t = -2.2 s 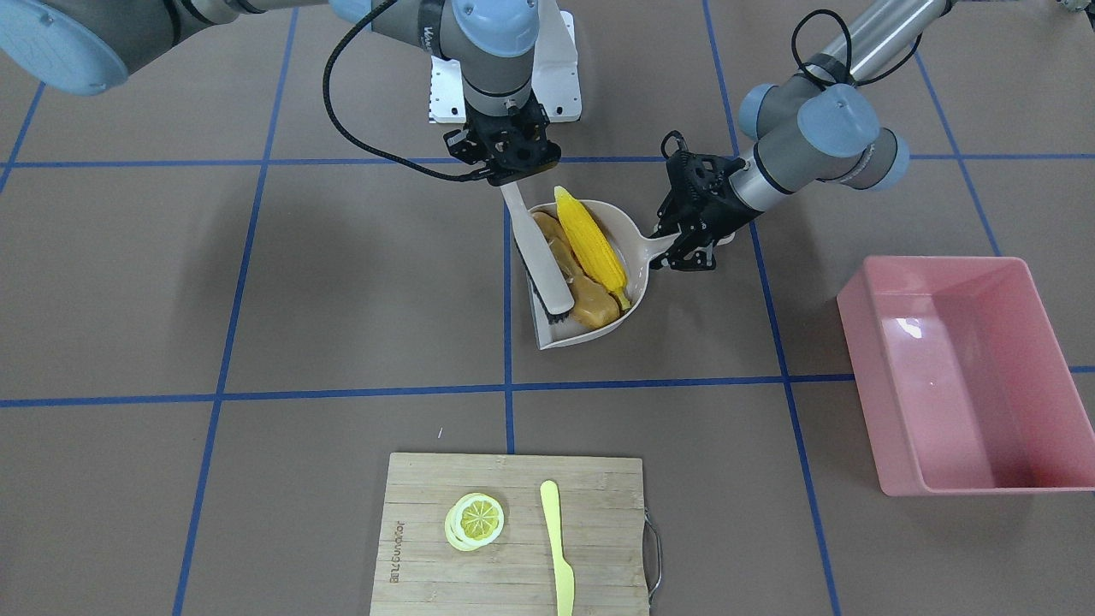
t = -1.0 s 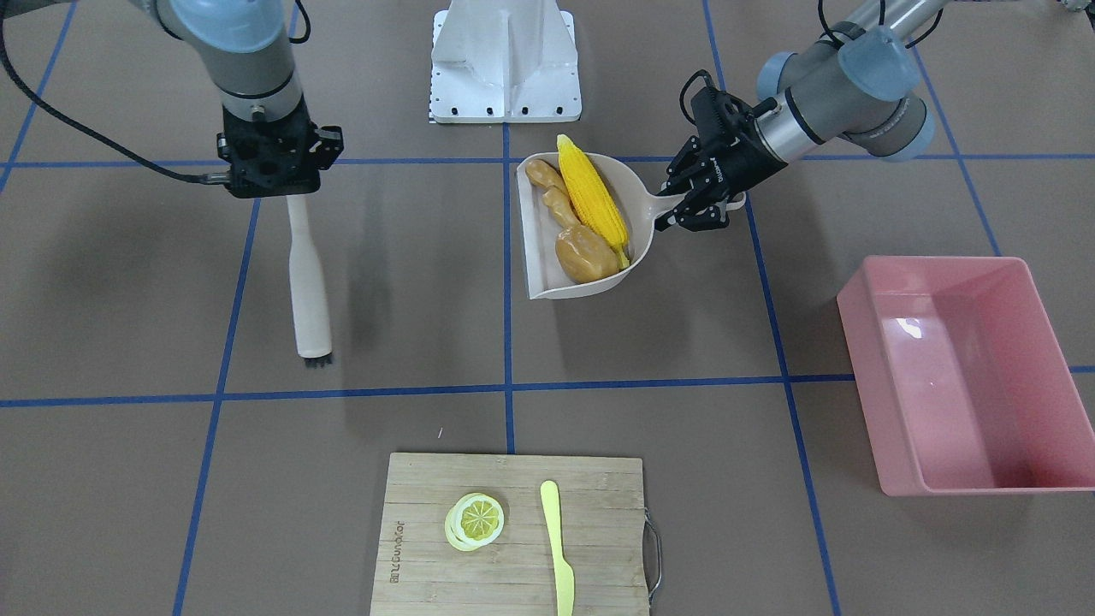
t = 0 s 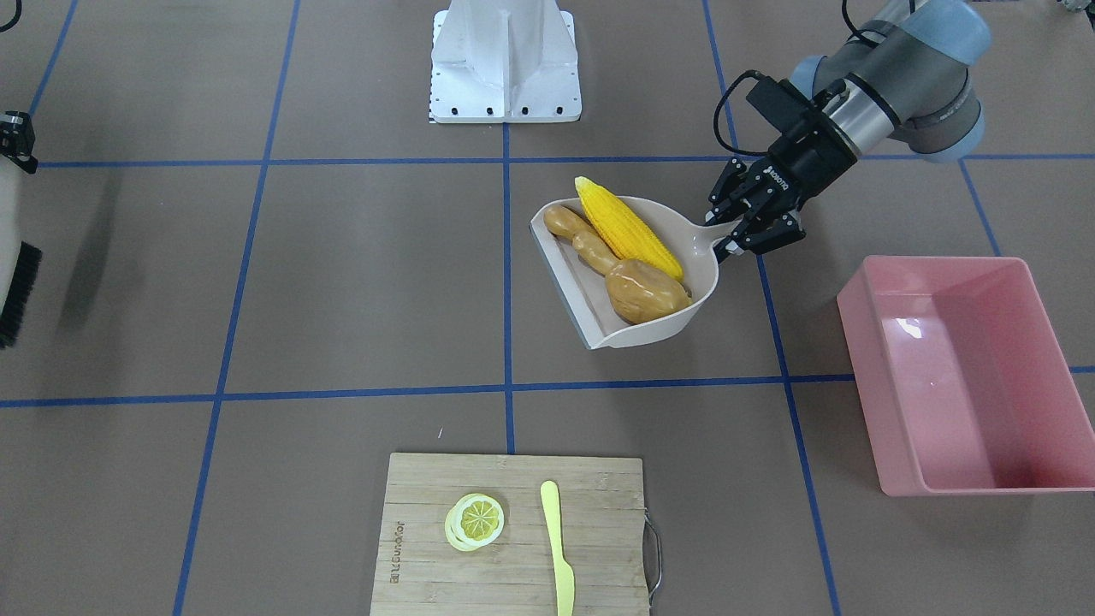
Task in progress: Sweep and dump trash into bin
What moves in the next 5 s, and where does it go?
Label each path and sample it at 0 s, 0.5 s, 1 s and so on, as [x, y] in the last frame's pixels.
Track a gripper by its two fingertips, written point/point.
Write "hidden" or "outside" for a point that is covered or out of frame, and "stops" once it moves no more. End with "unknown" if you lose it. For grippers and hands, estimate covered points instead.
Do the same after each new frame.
white dustpan: [638, 267] [675, 288] [714, 308] [756, 327] [806, 331] [866, 314] [926, 296] [955, 284] [932, 280] [917, 277] [937, 276]
yellow corn cob: [628, 229] [659, 245] [692, 262] [729, 284] [788, 305] [875, 325] [963, 345] [1006, 370] [981, 402] [958, 428] [945, 431]
tan ginger root: [580, 240] [619, 263] [659, 288] [699, 312] [766, 335] [872, 355] [977, 375] [1022, 389] [969, 393] [924, 396] [914, 390]
brown potato: [645, 291] [700, 316] [753, 338] [804, 356] [833, 366] hidden hidden hidden hidden [962, 337] hidden
pink plastic bin: [967, 375] [967, 375] [967, 375] [967, 375] [967, 375] [967, 375] [967, 375] [965, 375] [959, 376] [953, 376] [944, 371]
robot's left gripper: [706, 261]/[694, 245] [738, 267]/[721, 249] [783, 278]/[761, 262] [813, 292]/[788, 277] [829, 294]/[804, 280] [912, 284]/[893, 274] [959, 243]/[953, 237] [915, 222]/[920, 220] [887, 207]/[900, 210] [881, 195]/[901, 200] [896, 204]/[911, 202]
robot's right gripper: [39, 171]/[18, 172] [14, 169]/outside [13, 177]/outside [12, 177]/outside [15, 178]/outside [18, 180]/outside [33, 176]/outside outside outside outside outside

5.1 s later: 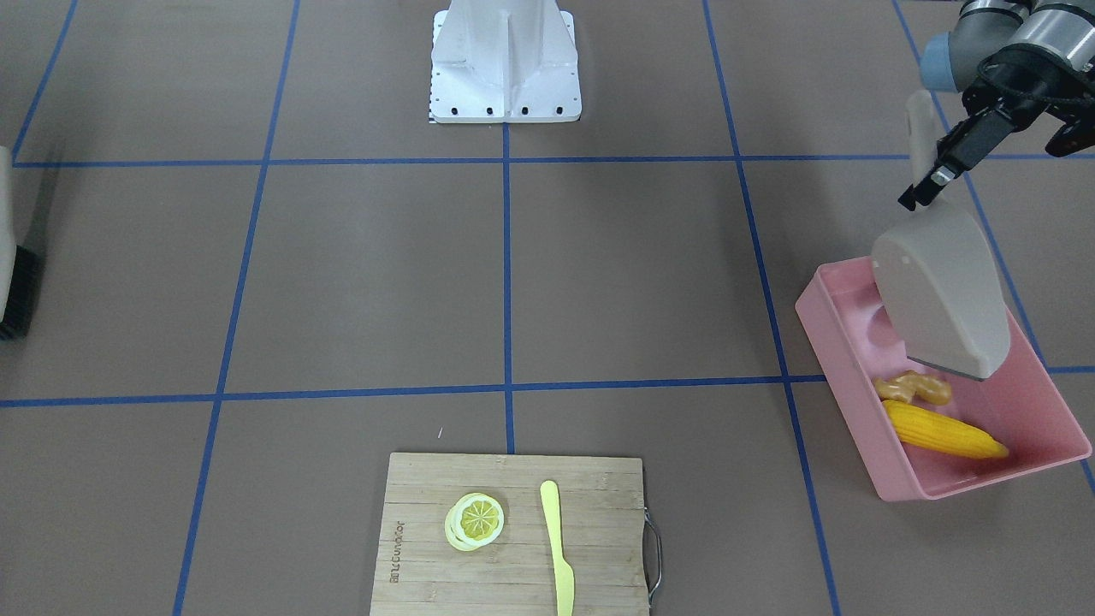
white dustpan: [941, 275] [913, 262] [886, 250] [858, 237] [785, 253] [711, 270] [638, 256] [616, 261] [611, 273] [600, 277] [589, 278]
robot's left gripper: [900, 206]/[911, 201] [911, 210]/[902, 195] [920, 215]/[896, 199] [894, 215]/[871, 199] [844, 257]/[825, 240] [722, 252]/[712, 234] [667, 244]/[663, 226] [669, 277]/[668, 258] [665, 278]/[661, 259] [654, 279]/[650, 260] [637, 280]/[634, 261]

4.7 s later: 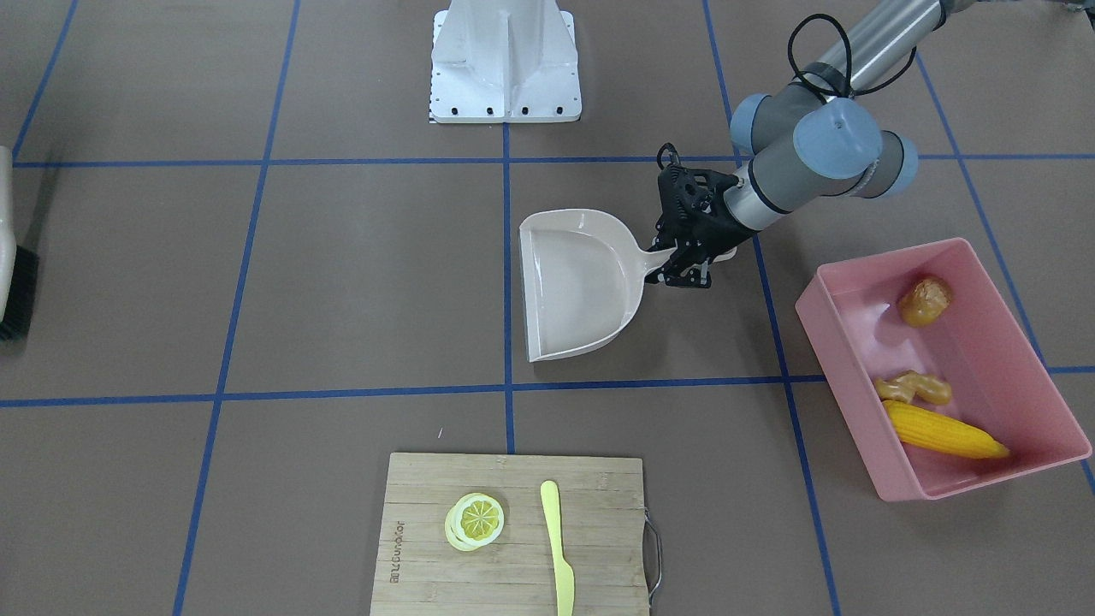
robot's left gripper: [647, 280]/[644, 261] [636, 281]/[633, 262] [638, 283]/[636, 264] [640, 283]/[638, 265] [641, 283]/[639, 264] [642, 283]/[640, 264] [646, 288]/[643, 267] [667, 298]/[658, 248] [745, 302]/[723, 252] [869, 331]/[820, 282] [936, 337]/[876, 289]

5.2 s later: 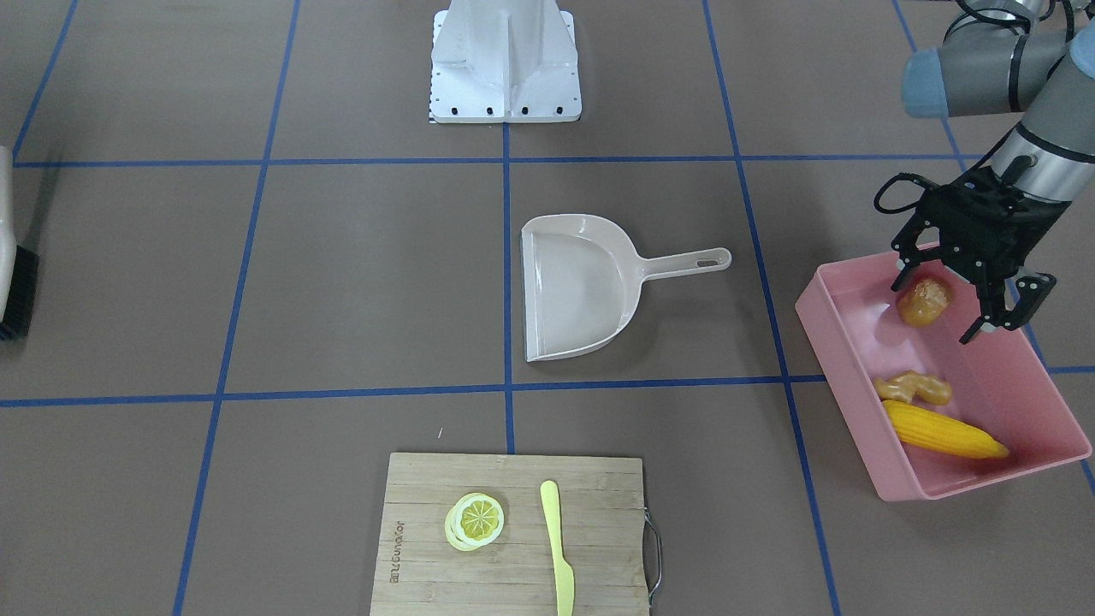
robot's left gripper: [957, 335]/[894, 289] [1042, 321]/[970, 279] [1092, 269]/[1025, 233] outside/[1049, 204] outside/[1069, 209] outside outside stops

